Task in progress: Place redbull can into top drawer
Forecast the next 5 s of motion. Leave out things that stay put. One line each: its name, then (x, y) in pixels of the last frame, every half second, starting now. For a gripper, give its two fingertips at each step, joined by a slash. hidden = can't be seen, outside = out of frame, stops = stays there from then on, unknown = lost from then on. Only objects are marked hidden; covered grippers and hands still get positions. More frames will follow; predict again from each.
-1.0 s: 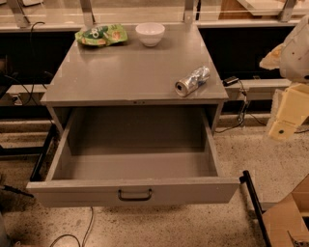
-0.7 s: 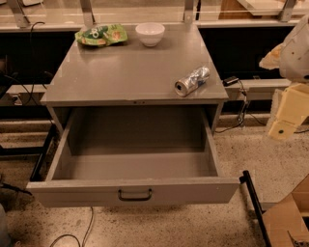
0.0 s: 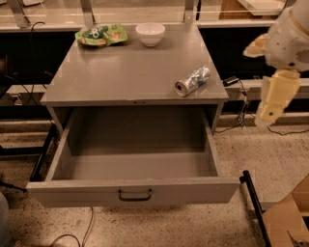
robot gripper with yellow fingers: (244, 54)/(260, 126) (211, 50)/(235, 107) (199, 49)/(225, 103) (197, 49)/(224, 100) (193, 49)/(225, 94) (184, 53)/(216, 93) (181, 62)/(207, 94) (182, 72)/(197, 91) (185, 72)/(195, 88) (188, 68)/(197, 86) (186, 74)/(196, 93)

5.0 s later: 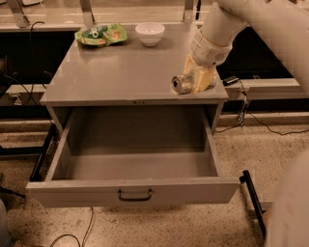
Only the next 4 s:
silver Red Bull can: (194, 83) (182, 103) (169, 124) (164, 131) (159, 137) (155, 144) (152, 146) (150, 146) (150, 150)
robot gripper with yellow fingers: (186, 74)/(196, 93) (175, 95)/(182, 114) (163, 116)/(168, 135) (159, 123)/(163, 141) (155, 129)/(158, 147) (152, 137)/(152, 153) (149, 140)/(147, 155) (150, 138)/(146, 157) (155, 134)/(147, 166)

